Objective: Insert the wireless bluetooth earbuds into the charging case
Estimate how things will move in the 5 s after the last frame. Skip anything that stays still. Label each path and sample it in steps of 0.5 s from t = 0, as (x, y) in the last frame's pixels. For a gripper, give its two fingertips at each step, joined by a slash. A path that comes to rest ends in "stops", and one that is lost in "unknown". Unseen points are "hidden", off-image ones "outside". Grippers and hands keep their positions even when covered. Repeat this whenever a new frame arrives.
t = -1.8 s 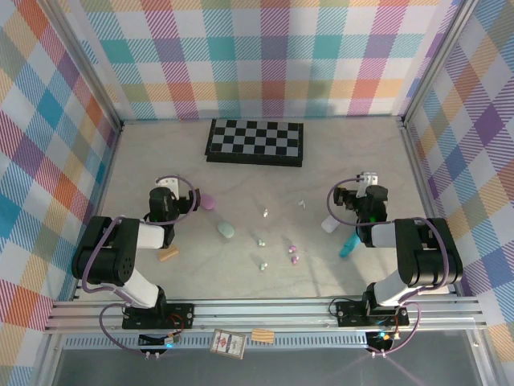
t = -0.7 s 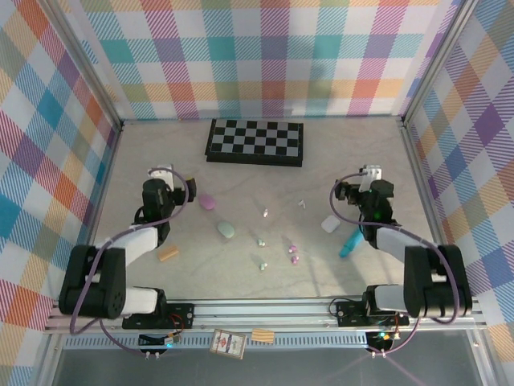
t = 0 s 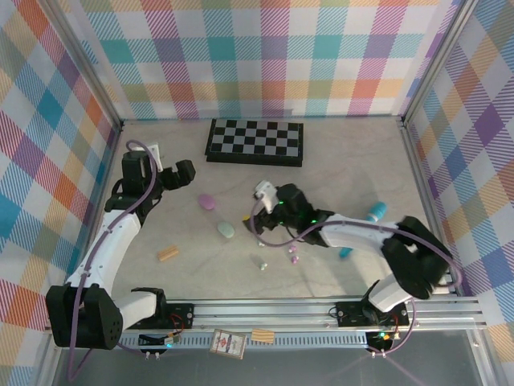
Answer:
mint green charging case: (226, 230) hidden hidden (221, 231) hidden hidden hidden hidden (249, 199) (258, 199) (261, 199)
robot's left gripper: (162, 173)/(188, 166) (159, 181)/(184, 172) (157, 185)/(183, 177) (169, 193)/(196, 188) (194, 208)/(215, 226) (209, 219)/(223, 237) (213, 227)/(223, 238) (219, 223)/(224, 229) (240, 201)/(245, 209) (256, 199)/(259, 208) (260, 199)/(264, 209)
robot's right gripper: (247, 216)/(266, 196) (219, 225)/(238, 206) (221, 222)/(242, 206) (234, 216)/(257, 204) (262, 206)/(286, 192) (270, 210)/(294, 195) (273, 212)/(296, 197) (280, 204)/(304, 197) (270, 197)/(286, 200) (265, 203)/(272, 206) (265, 199)/(271, 203)

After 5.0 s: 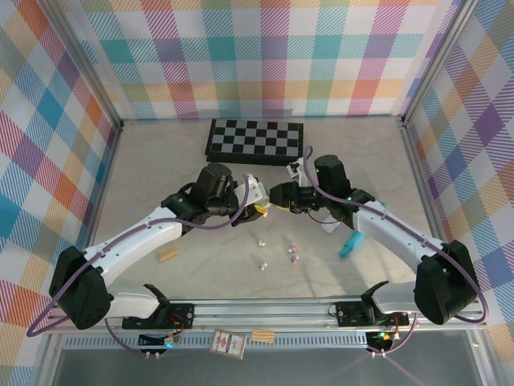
mint green charging case: (261, 199) (262, 199) (276, 184) (283, 178) (285, 178) (286, 178) (286, 177) (287, 177) (287, 176) (287, 178) (284, 187)
robot's left gripper: (260, 199)/(264, 209) (261, 198)/(265, 210) (261, 175)/(276, 201) (277, 170)/(286, 192) (286, 170)/(291, 187) (288, 173)/(292, 190) (289, 174)/(292, 187) (289, 172)/(292, 188) (289, 173)/(292, 187) (290, 176)/(292, 187) (283, 188)/(284, 199)
robot's right gripper: (265, 199)/(271, 203) (265, 199)/(268, 201) (284, 180)/(285, 184) (293, 175)/(292, 179) (293, 175)/(292, 179) (294, 175)/(292, 179) (294, 174)/(293, 178) (294, 174)/(293, 178) (295, 174)/(293, 178) (296, 173)/(293, 182) (304, 178)/(316, 168)

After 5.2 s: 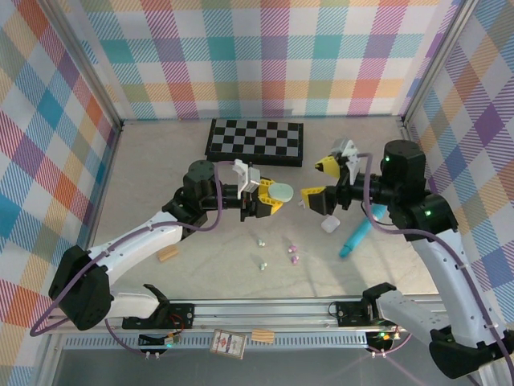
mint green charging case: (281, 191) (279, 191) (277, 193) (278, 192) (277, 191) (275, 188) (275, 187) (275, 183) (265, 177) (244, 170) (232, 161)
robot's left gripper: (280, 192)/(281, 202) (280, 191)/(280, 201) (279, 193)/(279, 203) (279, 193)/(279, 203) (278, 193)/(278, 202) (277, 190)/(277, 199) (277, 191)/(277, 201) (276, 187)/(277, 197) (266, 180)/(268, 189) (245, 175)/(249, 183) (233, 166)/(238, 173)
robot's right gripper: (302, 192)/(315, 168) (282, 201)/(290, 169) (281, 188)/(291, 156) (280, 199)/(285, 166) (280, 197)/(287, 165) (281, 188)/(291, 155) (282, 172)/(298, 140) (282, 185)/(295, 150) (303, 162)/(325, 150) (293, 202)/(315, 202) (263, 239)/(282, 235)

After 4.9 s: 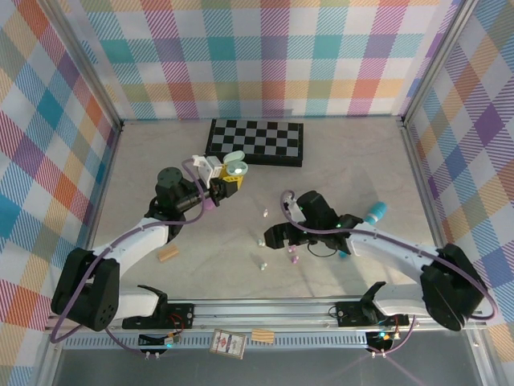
mint green charging case: (235, 164) (220, 150) (217, 150) (211, 147) (205, 143) stops
robot's left gripper: (236, 169)/(241, 175) (221, 156)/(227, 162) (218, 156)/(224, 162) (210, 153)/(217, 158) (205, 149)/(212, 154) stops
robot's right gripper: (266, 238)/(285, 234) (241, 233)/(256, 229) (243, 237)/(259, 230) (248, 243)/(264, 232) (253, 244)/(266, 234) (258, 243)/(268, 236) (259, 241)/(266, 234) (262, 240)/(268, 235) (265, 239)/(270, 234) (264, 238)/(268, 235) (268, 230)/(272, 228)

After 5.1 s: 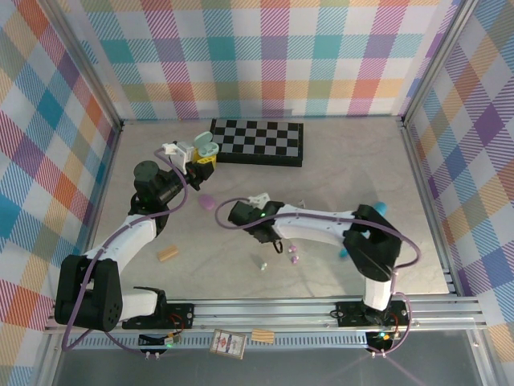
mint green charging case: (206, 145) (220, 152) (234, 161) (248, 173) (261, 183) (267, 189) (267, 190) hidden (268, 187) (265, 184) (263, 187)
robot's left gripper: (207, 151)/(214, 156) (217, 155)/(224, 160) (235, 167)/(241, 173) (250, 180)/(255, 187) (259, 187)/(264, 195) (267, 193)/(271, 201) (269, 193)/(274, 201) (269, 194)/(273, 202) (269, 190)/(273, 197) (265, 186)/(269, 194) (264, 188)/(268, 196)
robot's right gripper: (273, 225)/(276, 223) (287, 214)/(290, 214) (290, 211)/(294, 211) (292, 200)/(296, 201) (289, 196)/(293, 197) (273, 188)/(276, 189) (267, 190)/(270, 191) (263, 190)/(270, 192) (268, 189)/(280, 191) (271, 197)/(277, 197) (262, 188)/(265, 189)

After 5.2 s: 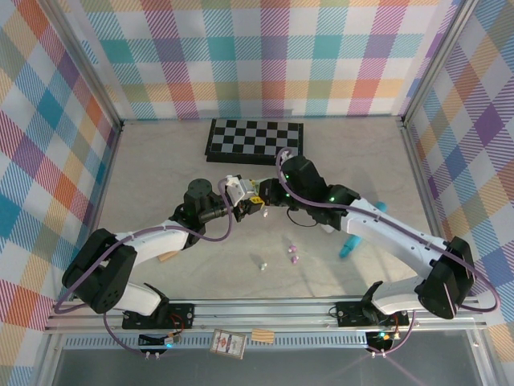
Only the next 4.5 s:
robot's right gripper: (260, 188)/(263, 188) (263, 182)/(270, 182) (263, 179)/(274, 180) (263, 177)/(277, 177) (265, 177)/(277, 176) (261, 184)/(271, 183) (258, 185)/(267, 184) (259, 187)/(264, 187) (260, 187)/(264, 186) (264, 181)/(269, 181)

